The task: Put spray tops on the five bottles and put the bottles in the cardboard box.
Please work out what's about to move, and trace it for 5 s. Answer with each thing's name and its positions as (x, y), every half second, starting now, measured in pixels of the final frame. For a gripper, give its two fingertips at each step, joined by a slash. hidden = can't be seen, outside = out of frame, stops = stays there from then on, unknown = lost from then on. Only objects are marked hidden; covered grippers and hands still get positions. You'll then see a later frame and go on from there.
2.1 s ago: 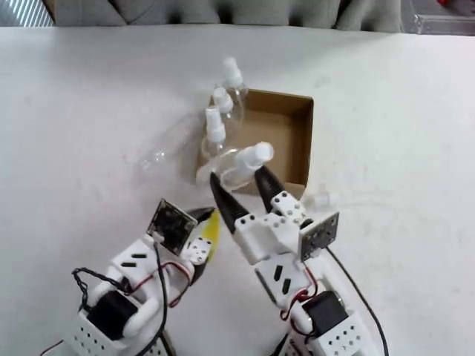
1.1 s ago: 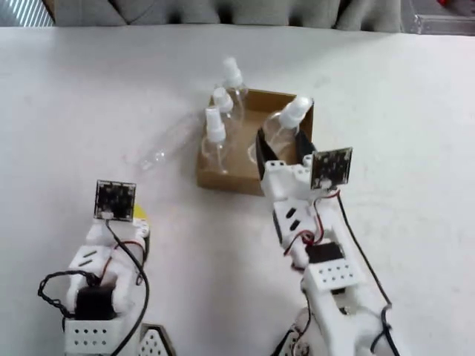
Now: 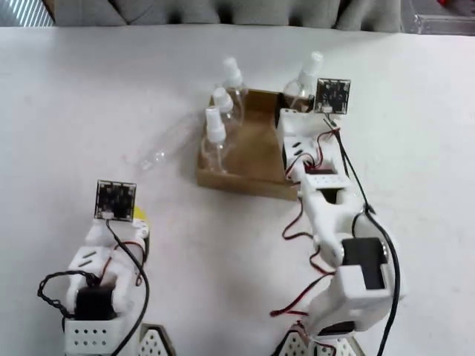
right gripper: (281, 93)/(315, 96) (280, 90)/(312, 93) (283, 95)/(314, 97) (286, 99)/(315, 100) (283, 102)/(313, 104) (283, 102)/(313, 103) (283, 102)/(312, 103) (281, 105)/(312, 104) (273, 111)/(318, 105) (274, 110)/(330, 104) (295, 120)/(357, 118)

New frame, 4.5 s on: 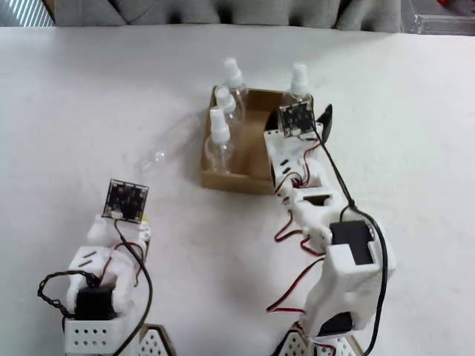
left gripper: (136, 205)/(140, 205) (136, 205)/(140, 205) (136, 205)/(140, 205) (136, 205)/(140, 205) (136, 205)/(140, 205) (136, 205)/(140, 205) (118, 195)/(123, 195) (108, 159)/(113, 160) (124, 145)/(135, 152) (146, 138)/(164, 152) (164, 142)/(187, 159)
right gripper: (274, 110)/(330, 104) (295, 120)/(357, 118) (316, 134)/(378, 135) (334, 161)/(374, 162) (352, 187)/(370, 189) (362, 207)/(366, 209) (358, 214)/(362, 216) (357, 216)/(361, 217) stops

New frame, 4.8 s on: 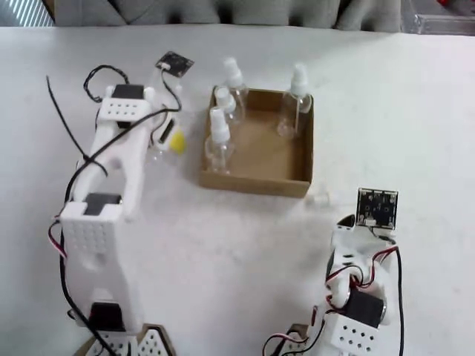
clear bottle with white spray top: (220, 145) (225, 144) (230, 144) (236, 145) (245, 151) (253, 157) stops
clear bottle without top: (171, 142) (181, 160) (191, 178) (196, 193) (180, 193) (164, 193) (172, 216) (186, 244) (183, 238) stops
left gripper: (159, 134)/(182, 152) (172, 153)/(196, 170) (185, 171)/(209, 189) (192, 188)/(216, 205) (171, 202)/(196, 216) (150, 216)/(176, 227) (142, 225)/(180, 234) (138, 232)/(190, 240) (150, 198)/(191, 215) (207, 172)/(228, 194) (235, 161)/(247, 184)

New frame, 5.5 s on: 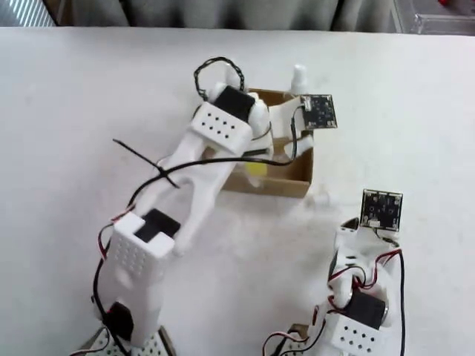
left gripper: (252, 152)/(260, 175) (251, 153)/(262, 179) (224, 164)/(236, 187) (180, 182)/(190, 199) (136, 201)/(144, 211) (122, 220)/(128, 227) (122, 224)/(128, 230) stops
right gripper: (357, 218)/(361, 220) (357, 218)/(361, 220) (356, 214)/(361, 215) (353, 206)/(359, 207) (351, 199)/(358, 200) (327, 186)/(339, 185) (298, 170)/(319, 171) (291, 160)/(312, 165) (283, 163)/(305, 170) (280, 163)/(301, 172) (281, 160)/(300, 170)

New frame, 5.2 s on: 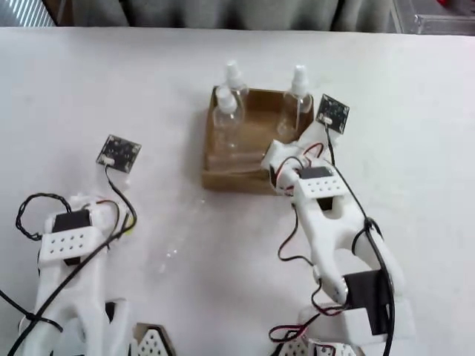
right gripper: (281, 159)/(299, 170) (283, 155)/(300, 167) (281, 154)/(299, 164) (285, 154)/(302, 163) (277, 154)/(295, 162) (279, 151)/(295, 163) (275, 148)/(290, 165) (274, 151)/(289, 167) (277, 151)/(292, 168) (280, 152)/(293, 167) (279, 158)/(292, 160)

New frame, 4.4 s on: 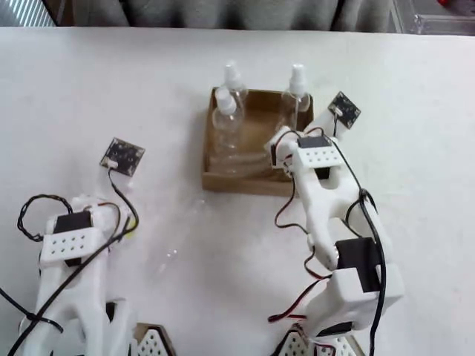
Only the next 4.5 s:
right gripper: (280, 151)/(293, 168) (279, 157)/(292, 162) (278, 163)/(292, 155) (275, 169)/(287, 151) (264, 179)/(266, 157) (259, 171)/(259, 150) (258, 165)/(257, 143) (258, 167)/(257, 145) (257, 169)/(255, 147) (256, 169)/(254, 148)

